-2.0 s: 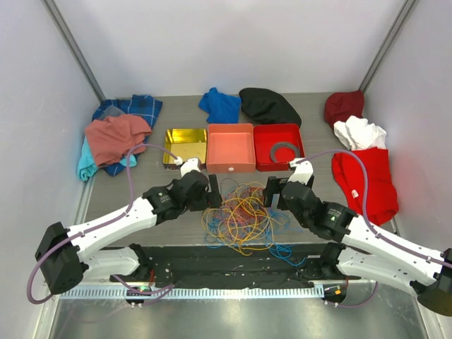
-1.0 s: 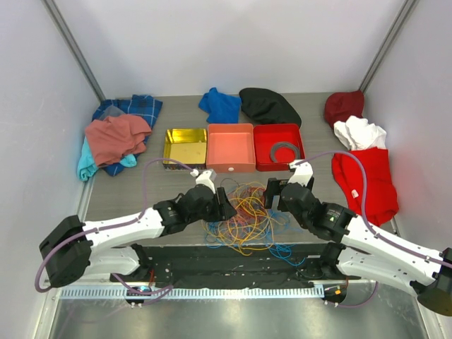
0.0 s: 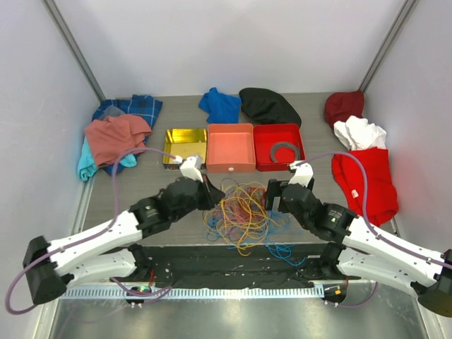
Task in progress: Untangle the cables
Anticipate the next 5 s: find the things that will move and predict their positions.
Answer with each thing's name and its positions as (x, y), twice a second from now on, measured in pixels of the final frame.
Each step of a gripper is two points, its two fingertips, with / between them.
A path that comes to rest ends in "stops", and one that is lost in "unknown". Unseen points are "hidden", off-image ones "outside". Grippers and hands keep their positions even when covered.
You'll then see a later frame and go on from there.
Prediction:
short yellow cable: (230, 208) (211, 194) (199, 181) (187, 164) (172, 157) (198, 204) (185, 165) (202, 145) (200, 141) (198, 147) (220, 156)
robot's left gripper: (223, 193)/(223, 193) (199, 159)/(199, 159) (183, 125)/(183, 125) (158, 75)/(158, 75) (145, 64)/(145, 64) (190, 148)/(190, 148) (176, 89)/(176, 89) (204, 76)/(204, 76) (192, 74)/(192, 74) (194, 85)/(194, 85) (197, 141)/(199, 141)
robot's right gripper: (266, 195)/(290, 193) (253, 185)/(275, 182) (219, 207)/(239, 194) (212, 213)/(231, 199) (207, 214)/(227, 199) (237, 194)/(259, 183) (215, 212)/(236, 199) (193, 204)/(214, 189) (189, 191)/(212, 179) (202, 178)/(202, 178) (246, 128)/(246, 128)

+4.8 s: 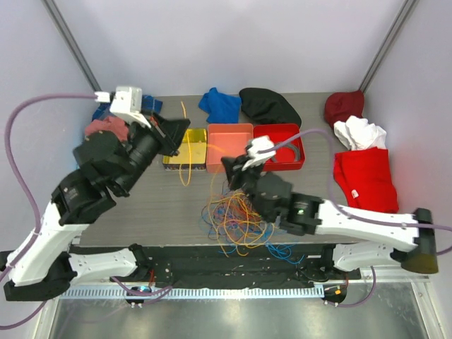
short yellow cable: (199, 158) (256, 151) (264, 147) (249, 139) (236, 133) (232, 137) (231, 141) (232, 144) stops
robot's left gripper: (189, 119)/(190, 119) (200, 160)/(222, 161) (186, 181)/(207, 177) (178, 201)/(194, 195) (174, 206)/(190, 200) (175, 207)/(191, 201) (177, 209)/(194, 203) (182, 209)/(199, 204) (201, 208)/(218, 205) (208, 205)/(224, 202) (214, 209)/(225, 207)
robot's right gripper: (225, 157)/(225, 157) (265, 113)/(265, 113) (272, 110)/(272, 110) (257, 91)/(257, 91) (239, 98)/(239, 98) (231, 104)/(231, 104) (224, 121)/(240, 119) (245, 142)/(263, 140) (246, 166)/(264, 165) (244, 199)/(255, 196) (243, 202)/(253, 200)

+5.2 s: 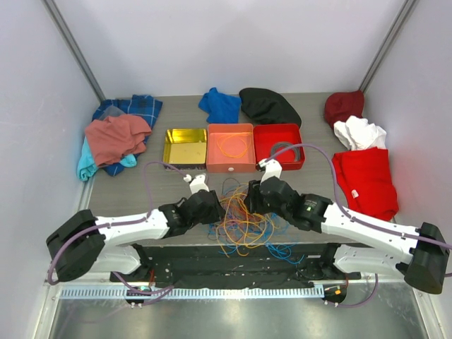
long yellow cable: (245, 220) (245, 220) (245, 220) (244, 219) (227, 188) (203, 146) (177, 130) (174, 127) (164, 115) (154, 103) (150, 91)
thin yellow cable: (258, 206) (258, 206) (258, 206) (258, 206) (257, 210) (257, 214) (257, 214) (257, 214) (260, 214) (262, 214) (264, 214)
robot's left gripper: (217, 212)/(224, 211) (212, 205)/(224, 202) (219, 207)/(229, 207) (225, 207)/(226, 207) (190, 143)/(190, 143) (165, 106)/(165, 106) (130, 67)/(130, 67) (135, 73)/(136, 73) (140, 95)/(141, 95) (122, 47)/(122, 47) (106, 9)/(106, 9)
robot's right gripper: (246, 201)/(256, 199) (247, 201)/(257, 199) (247, 201)/(257, 199) (248, 200)/(258, 198) (245, 199)/(255, 197) (237, 198)/(252, 192) (226, 194)/(243, 186) (229, 176)/(234, 174) (230, 104)/(230, 104) (231, 167)/(249, 159) (241, 175)/(260, 168)

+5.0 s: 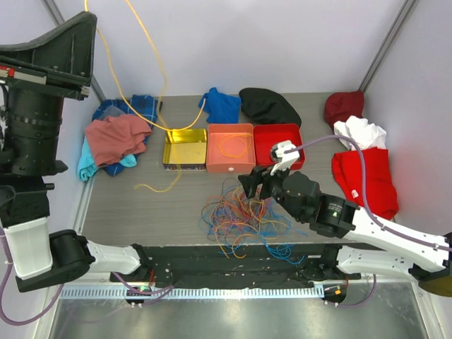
long yellow cable: (145, 92) (206, 78) (229, 73) (233, 71) (227, 65) (223, 61) (227, 62) (228, 91) (230, 117) (232, 132) (233, 136)
robot's left gripper: (100, 11)/(100, 11) (185, 14)/(186, 14) (206, 22)/(206, 22) (213, 17)/(214, 17) outside outside outside (216, 25)/(217, 25) (215, 78)/(215, 78) (213, 102)/(213, 102) (218, 127)/(218, 126)
robot's right gripper: (240, 175)/(258, 169) (256, 170)/(274, 165) (269, 169)/(288, 165) (272, 168)/(292, 164) (275, 165)/(296, 160) (276, 165)/(296, 160) (276, 165)/(297, 161) (275, 169)/(296, 164) (276, 171)/(297, 166) (276, 175)/(297, 170) (272, 176)/(293, 171)

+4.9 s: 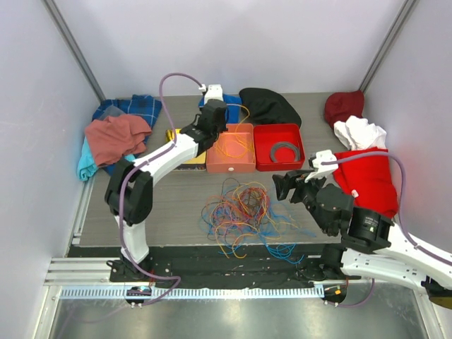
thin yellow cable: (266, 214) (266, 214) (266, 214) (266, 214) (266, 214) (266, 214) (261, 205) (239, 158) (222, 120) (204, 118) (204, 117)
robot's left gripper: (218, 120)/(219, 120) (209, 143)/(210, 143) (221, 139)/(222, 139) (204, 141)/(220, 141) (200, 148)/(216, 145) (203, 193)/(216, 192) (204, 198)/(217, 197) (202, 198)/(215, 197) (190, 196)/(202, 194) (180, 200)/(191, 197) (158, 212)/(170, 205)
robot's right gripper: (274, 175)/(295, 170) (268, 177)/(289, 172) (268, 177)/(289, 172) (265, 179)/(286, 173) (258, 176)/(281, 172) (254, 188)/(276, 184) (257, 206)/(273, 202) (254, 186)/(254, 186) (237, 93)/(237, 93) (209, 84)/(209, 84) (204, 78)/(204, 78)

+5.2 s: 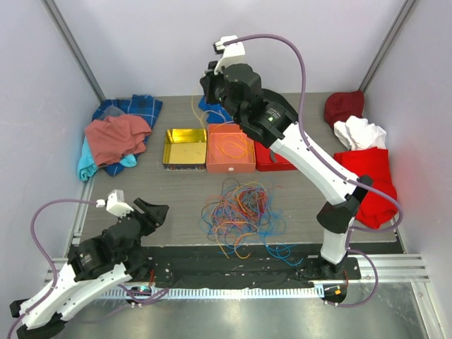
thin yellow cable: (208, 116) (218, 124) (228, 139) (230, 145) (238, 148) (239, 148) (238, 148) (238, 148) (236, 147) (230, 146) (230, 145)
robot's left gripper: (157, 212)/(167, 205) (160, 213)/(171, 206) (165, 213)/(177, 207) (170, 213)/(181, 207) (171, 212)/(183, 207) (176, 211)/(188, 206) (179, 212)/(192, 208) stops
robot's right gripper: (204, 79)/(204, 79) (212, 89)/(212, 89) (225, 117)/(225, 117) (221, 134)/(234, 131) (234, 123)/(254, 121) (252, 139)/(267, 138) (261, 152)/(271, 152) (261, 155)/(267, 155) (258, 149)/(258, 149) (229, 138)/(229, 138) (241, 151)/(246, 151)

